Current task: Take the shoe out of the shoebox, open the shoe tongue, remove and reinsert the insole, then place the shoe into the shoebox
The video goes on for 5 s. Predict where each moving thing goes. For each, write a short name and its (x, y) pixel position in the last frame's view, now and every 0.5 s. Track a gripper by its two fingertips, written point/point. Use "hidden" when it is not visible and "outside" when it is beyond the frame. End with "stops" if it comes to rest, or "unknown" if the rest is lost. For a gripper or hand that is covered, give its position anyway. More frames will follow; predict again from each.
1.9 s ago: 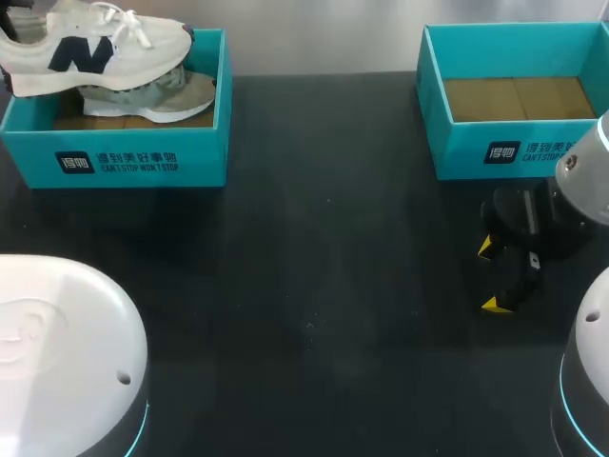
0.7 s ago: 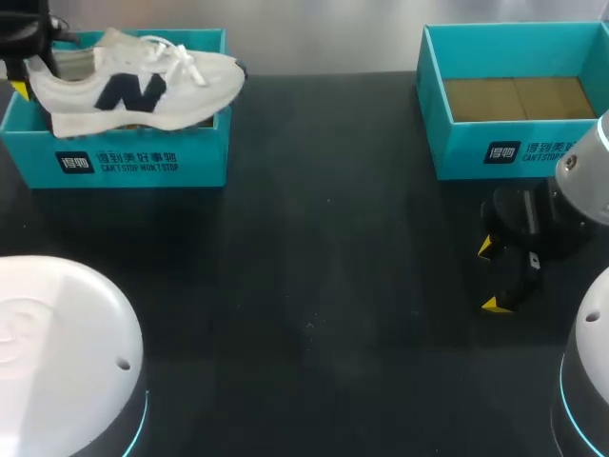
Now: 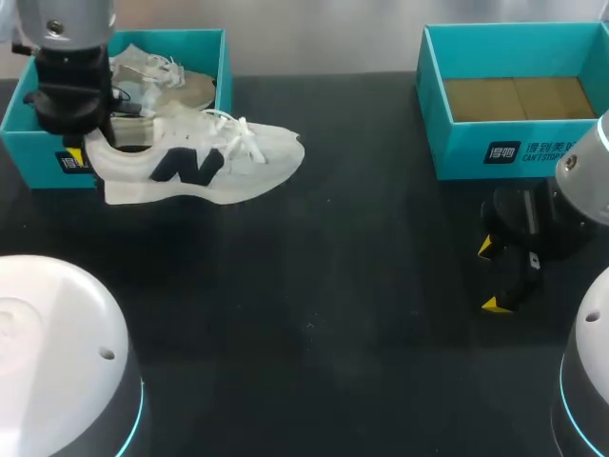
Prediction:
white sneaker with navy logo: (193, 160) (239, 205) (270, 255) (287, 276) (310, 294) (334, 313) (343, 318) stops
robot's left gripper: (96, 155)/(84, 154) (133, 194)/(121, 192) (171, 257)/(159, 256) (178, 261)/(166, 259) (213, 292)/(202, 291) (233, 301)/(222, 299) (247, 306)/(236, 305) (251, 307)/(236, 305) (277, 306)/(225, 301) (275, 289)/(220, 294) (252, 265)/(199, 292)

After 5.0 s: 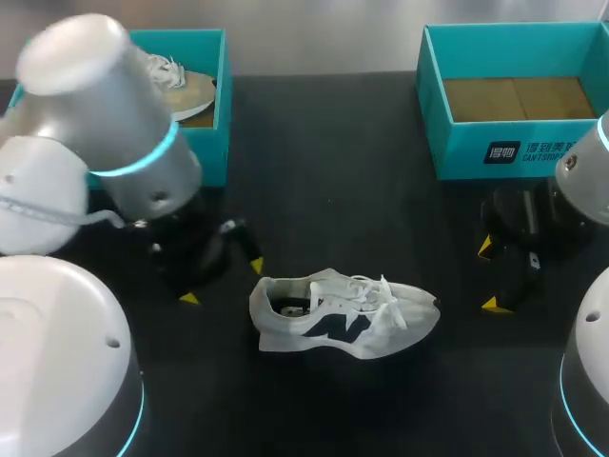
robot's left gripper: (252, 265)/(199, 292) (211, 260)/(166, 302) (194, 253)/(163, 303) (182, 254)/(163, 307) (178, 269)/(164, 318) (180, 272)/(174, 321) (203, 290)/(202, 339) (217, 290)/(214, 337) (235, 289)/(231, 336) (236, 289)/(233, 335) (241, 294)/(237, 339)

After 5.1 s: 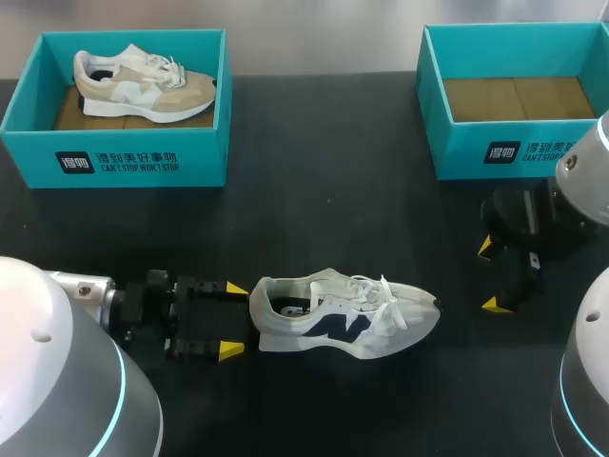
robot's left gripper: (245, 294)/(241, 339) (256, 294)/(253, 337) (269, 291)/(265, 333) (279, 291)/(275, 333) (285, 293)/(282, 335) (283, 291)/(283, 334) (292, 294)/(292, 337) (293, 295)/(294, 336) (285, 290)/(282, 331) stops

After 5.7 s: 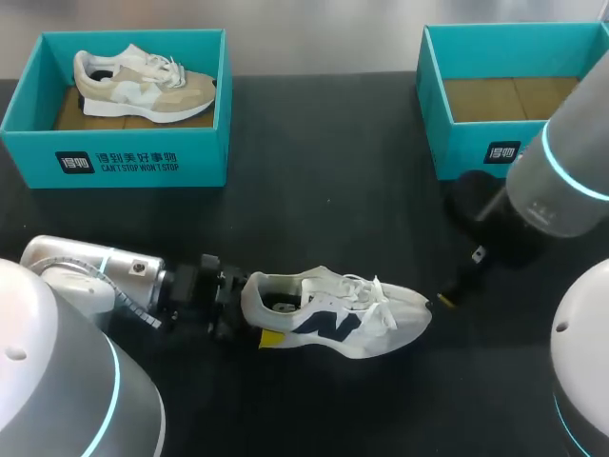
robot's right gripper: (444, 294)/(476, 255) (418, 292)/(461, 258) (402, 276)/(454, 250) (395, 259)/(447, 234) (393, 265)/(440, 237) (390, 260)/(444, 237) (364, 256)/(424, 248) (324, 266)/(384, 257) (302, 273)/(360, 261) (283, 275)/(338, 262) (294, 287)/(345, 269)

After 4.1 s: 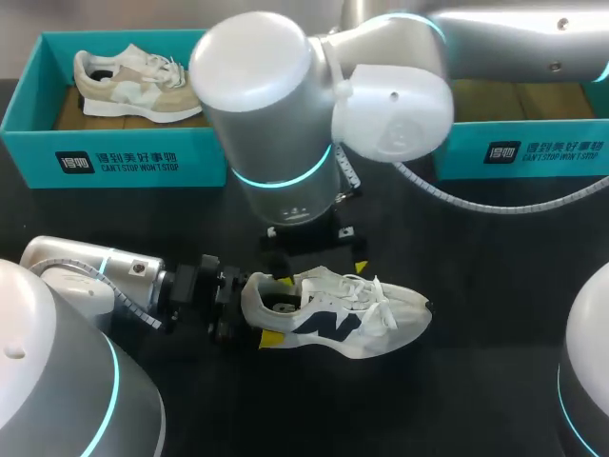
robot's right gripper: (293, 275)/(351, 262) (283, 278)/(337, 264) (291, 287)/(343, 268) (297, 294)/(344, 271) (312, 302)/(355, 275) (318, 299)/(359, 270) (326, 293)/(355, 276) (331, 292)/(353, 281) (334, 294)/(347, 290) (342, 285)/(343, 285) (362, 282)/(364, 281)

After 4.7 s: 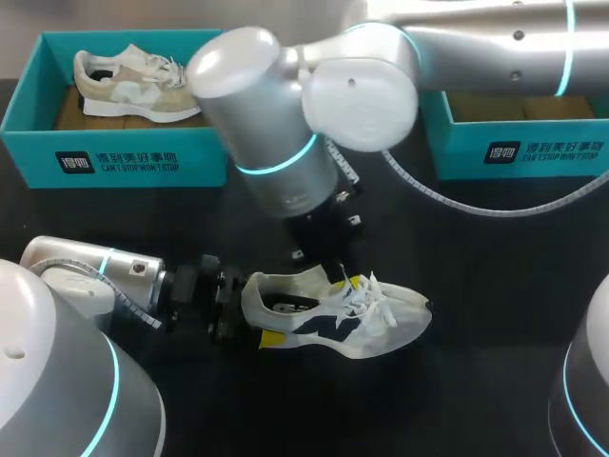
robot's right gripper: (348, 283)/(350, 282) (372, 280)/(373, 280) (392, 283)/(393, 283) (403, 288)/(404, 287) (414, 294)/(423, 292) (411, 295)/(451, 288) (400, 273)/(458, 266) (384, 256)/(446, 247) (347, 252)/(409, 231) (318, 260)/(345, 234) (305, 256)/(305, 256)

